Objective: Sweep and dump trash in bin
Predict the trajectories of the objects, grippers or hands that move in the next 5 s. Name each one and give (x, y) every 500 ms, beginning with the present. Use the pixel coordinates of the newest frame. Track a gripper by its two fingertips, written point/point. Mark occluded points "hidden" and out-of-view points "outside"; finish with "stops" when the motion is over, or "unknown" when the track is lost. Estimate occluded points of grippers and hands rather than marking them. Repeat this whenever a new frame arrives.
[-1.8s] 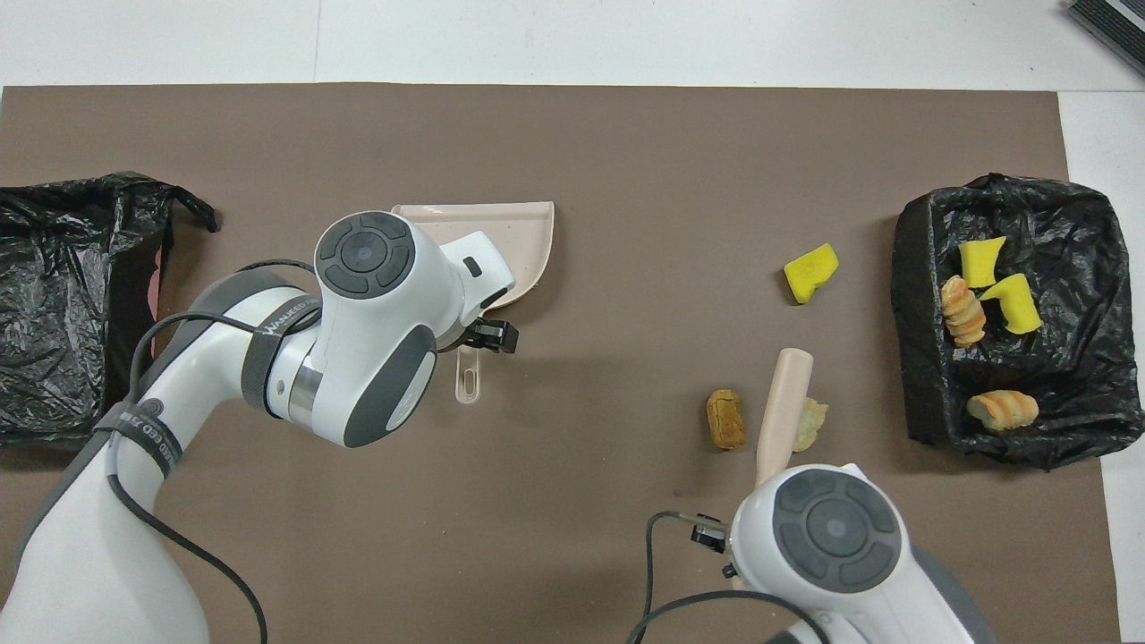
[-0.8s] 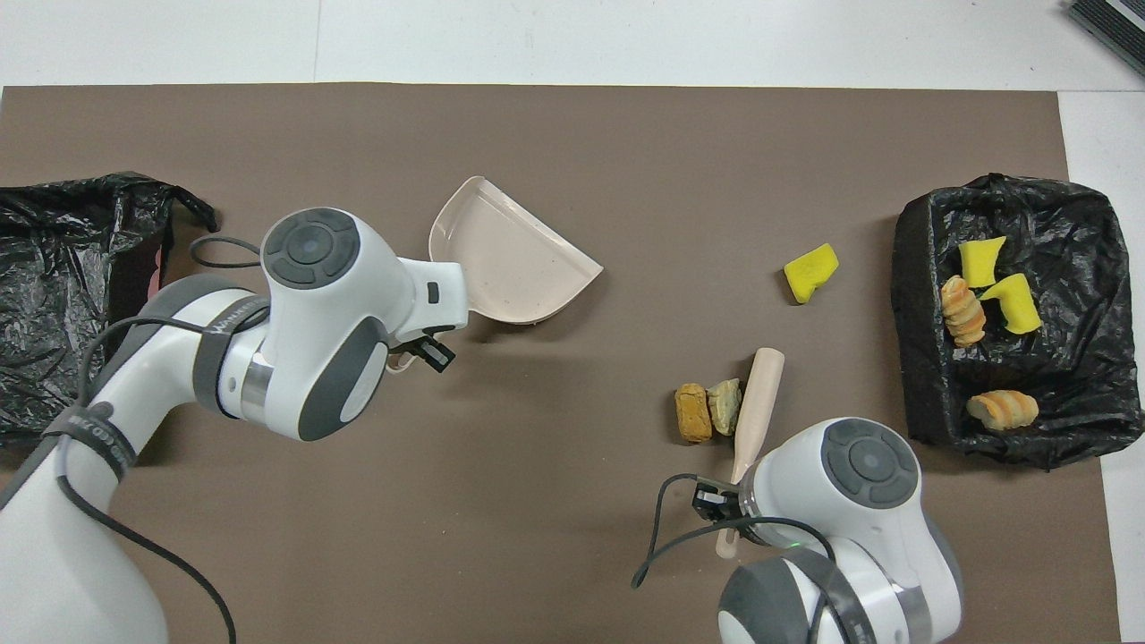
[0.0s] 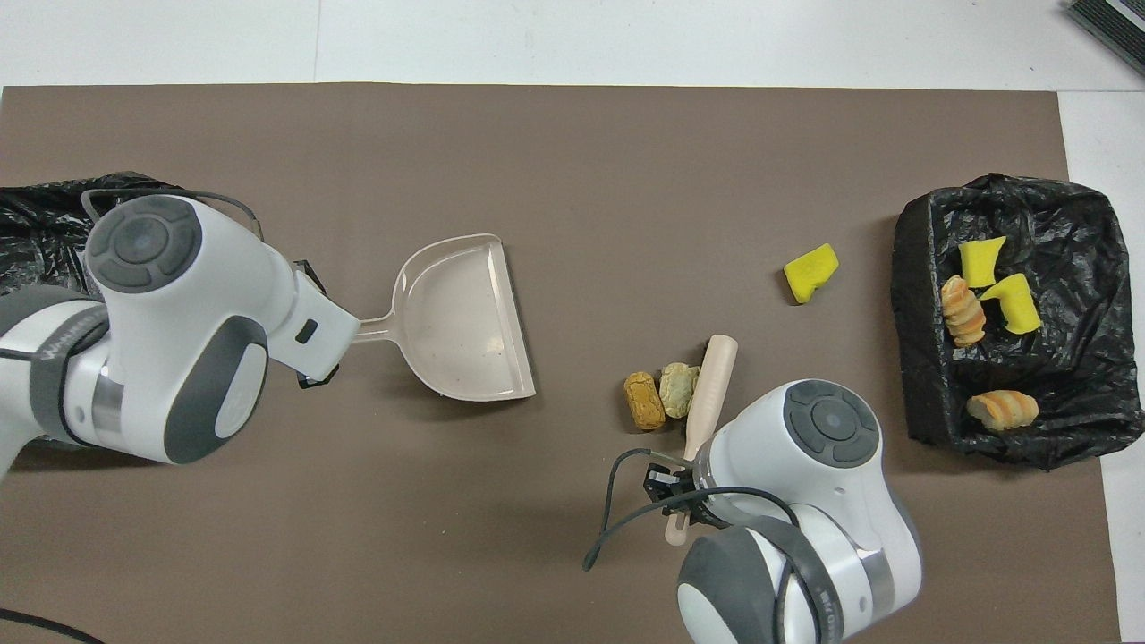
beige dustpan: (451, 320) (475, 356) (467, 374) (453, 362) (447, 336) (449, 327) (460, 330) (475, 334) (494, 342) stops
beige hand brush: (699, 438) (660, 454) (557, 488) (522, 492) (502, 470) (513, 456) (609, 439) (715, 415) (827, 361) (873, 321) (817, 345)
brown nugget: (642, 401) (606, 407) (516, 395) (484, 378) (472, 345) (472, 335) (484, 338) (500, 343) (517, 351) stops
pale striped pastry: (678, 390) (641, 404) (541, 418) (497, 413) (476, 377) (476, 367) (492, 374) (510, 383) (526, 390) stops
yellow sponge piece: (810, 272) (810, 272) (810, 272) (810, 272) (810, 272) (810, 272) (810, 272) (810, 272) (810, 272) (804, 275) (767, 293)
robot's left gripper: (338, 351)/(334, 326) (363, 394)/(360, 370) (358, 404)/(353, 380) (350, 405)/(342, 383) (351, 397)/(339, 377) (354, 393)/(342, 373) (361, 389)/(350, 368) (392, 393)/(383, 371) stops
robot's right gripper: (687, 514)/(668, 507) (631, 535)/(612, 530) (552, 571)/(532, 569) (538, 575)/(517, 578) (533, 554)/(513, 560) (553, 549)/(533, 556) (665, 531)/(644, 535) (775, 479)/(753, 480) (870, 421)/(848, 422) (901, 384)/(881, 386) (815, 422)/(795, 424)

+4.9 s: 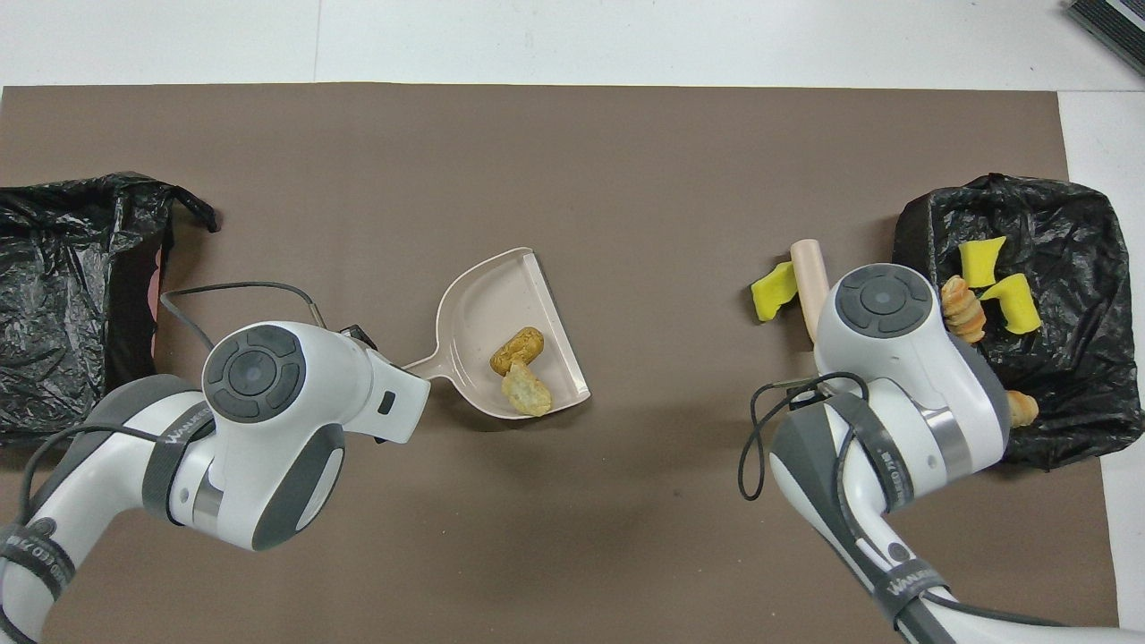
beige dustpan: (494, 342) (494, 342) (485, 349) (478, 345) (456, 332) (442, 315) (418, 281) (388, 266) (391, 276) (397, 279) (403, 281)
beige hand brush: (825, 342) (763, 365) (616, 402) (581, 410) (565, 411) (561, 415) (543, 466) (539, 514) (535, 536) stops
brown nugget: (517, 351) (517, 351) (510, 360) (501, 355) (473, 337) (463, 318) (432, 279) (403, 262) (404, 274) stops
pale striped pastry: (526, 390) (526, 390) (521, 397) (513, 392) (490, 372) (487, 351) (463, 305) (436, 287) (436, 297) (442, 299) (447, 299)
yellow sponge piece: (775, 290) (716, 313) (578, 365) (547, 368) (525, 352) (517, 325) (496, 268) (466, 251) (465, 261) stops
robot's left gripper: (393, 394)/(384, 372) (392, 398)/(383, 376) (388, 411)/(378, 390) (374, 405)/(363, 385) (367, 400)/(353, 382) (376, 390)/(360, 374) (348, 360)/(330, 346) (319, 342)/(299, 329) (325, 362)/(306, 349) (348, 379)/(327, 367) (383, 372)/(329, 344)
robot's right gripper: (827, 417)/(807, 419) (726, 453)/(706, 455) (616, 484)/(597, 484) (585, 491)/(566, 492) (579, 487)/(560, 488) (576, 509)/(554, 512) (566, 569)/(543, 570) (555, 611)/(533, 613) (550, 634)/(530, 635) stops

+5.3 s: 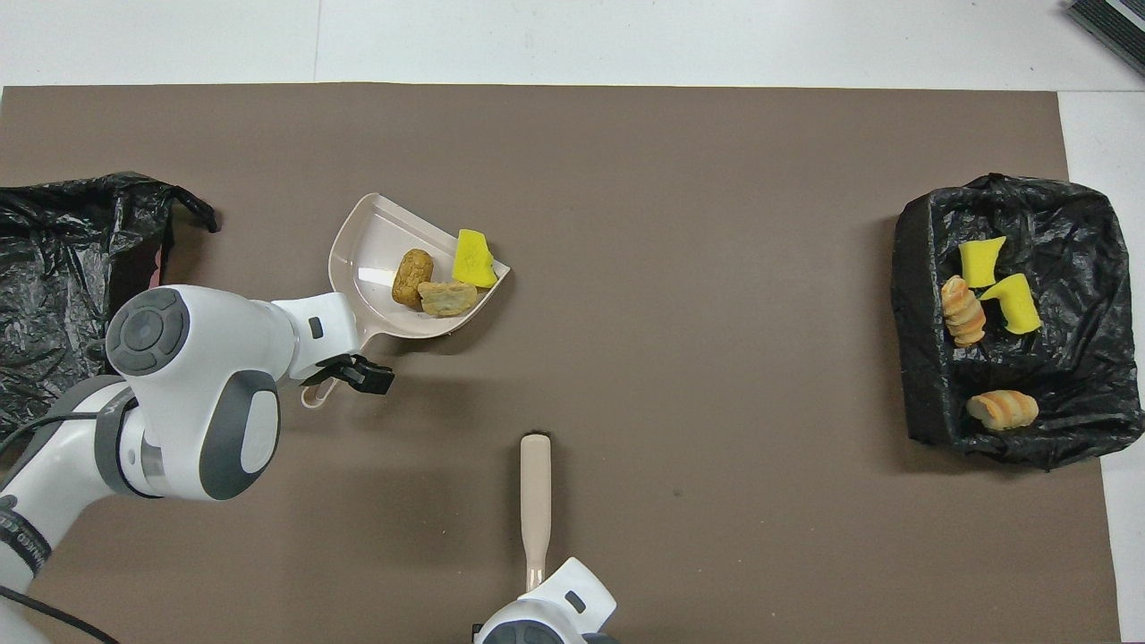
beige dustpan: (403, 281) (403, 281) (304, 245) (182, 245) (52, 294) (0, 322) (0, 343) hidden hidden (210, 162) (405, 211)
brown nugget: (412, 277) (412, 277) (315, 240) (229, 225) hidden hidden hidden (38, 279) (73, 268) (91, 263) hidden
pale striped pastry: (447, 299) (447, 299) (353, 261) (232, 254) (87, 303) (26, 327) (21, 340) (43, 320) (42, 321) (41, 322) hidden
yellow sponge piece: (474, 259) (474, 259) (383, 216) (259, 203) (109, 252) (48, 281) (45, 304) (39, 286) (37, 286) (36, 286) hidden
robot's left gripper: (371, 359)/(329, 333) (341, 341)/(322, 330) (233, 316)/(211, 305) (72, 328)/(47, 322) outside outside outside outside outside (181, 238)/(151, 231) (469, 295)/(445, 295)
robot's right gripper: (556, 625)/(512, 625) (574, 573)/(508, 566) (715, 485)/(633, 469) (923, 371)/(821, 351) (1023, 332)/(908, 311) (1057, 320)/(942, 305) (1064, 317)/(951, 302) (1077, 320)/(964, 302) (1073, 328)/(960, 311) (1068, 324)/(957, 307) (1051, 312)/(943, 298)

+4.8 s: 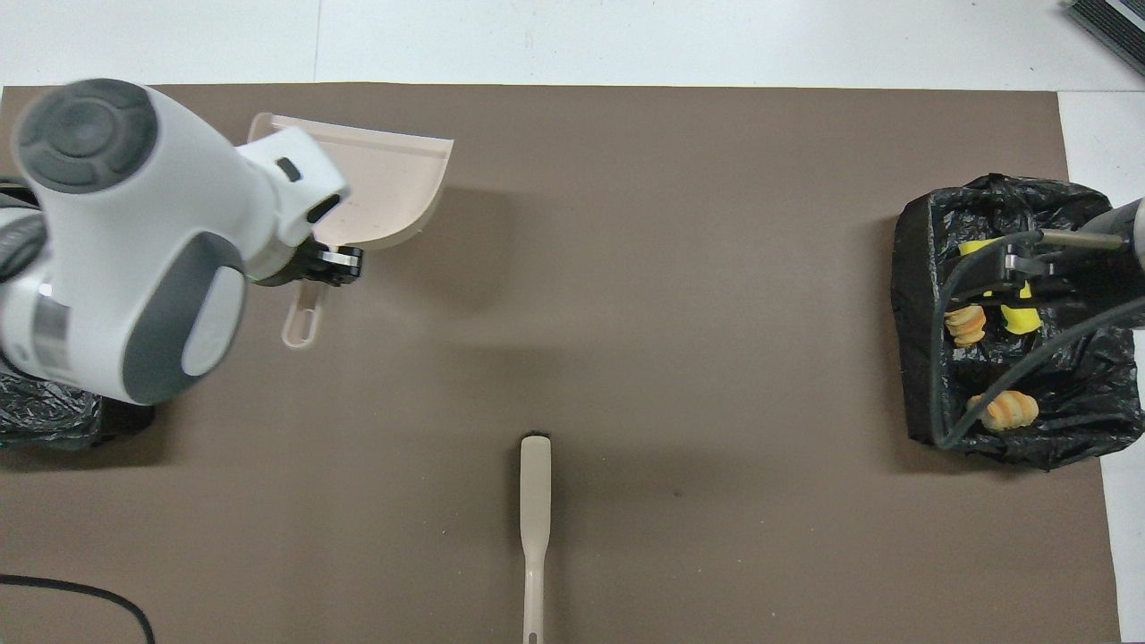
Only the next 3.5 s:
beige dustpan: (347, 200) (476, 227) (553, 285) stops
robot's left gripper: (349, 277)/(322, 275) (547, 336)/(525, 335) (558, 353)/(536, 353) (553, 330)/(497, 333) (433, 297)/(363, 303) (259, 292)/(180, 296) (133, 299)/(32, 305) (109, 302)/(2, 308)

